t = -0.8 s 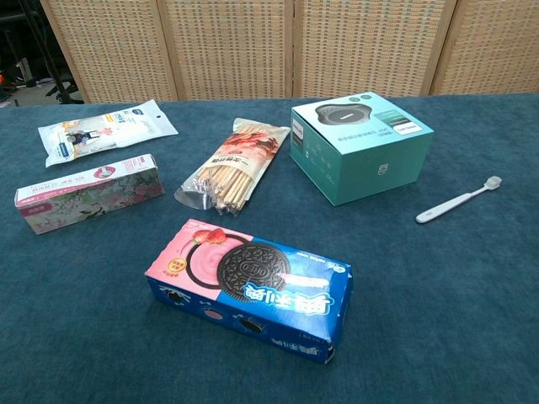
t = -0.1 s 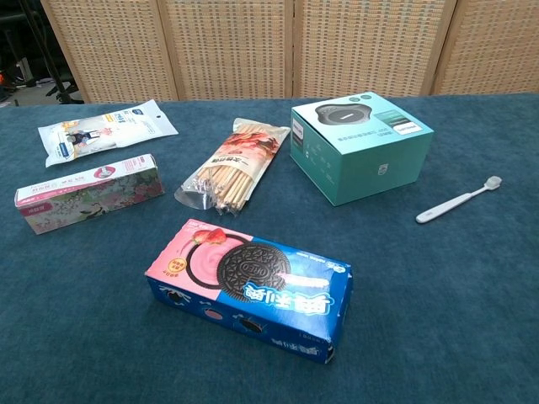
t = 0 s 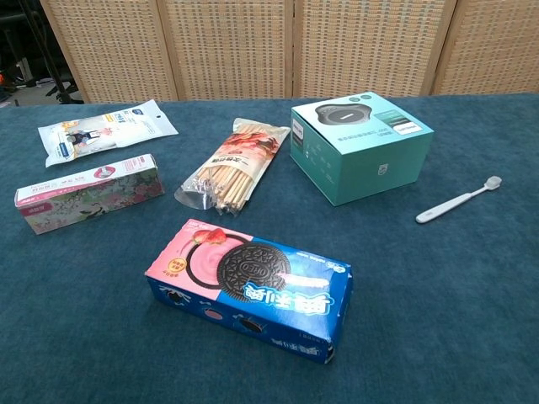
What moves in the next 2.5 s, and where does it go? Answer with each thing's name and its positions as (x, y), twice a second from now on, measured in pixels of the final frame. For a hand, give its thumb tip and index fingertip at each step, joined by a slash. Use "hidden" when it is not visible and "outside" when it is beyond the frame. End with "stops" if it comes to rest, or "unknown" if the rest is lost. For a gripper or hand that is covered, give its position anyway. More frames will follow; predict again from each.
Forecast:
five-fingered robot hand: outside outside outside (0, 120)/(37, 136) (6, 133)/(51, 154) (12, 146)/(62, 168)

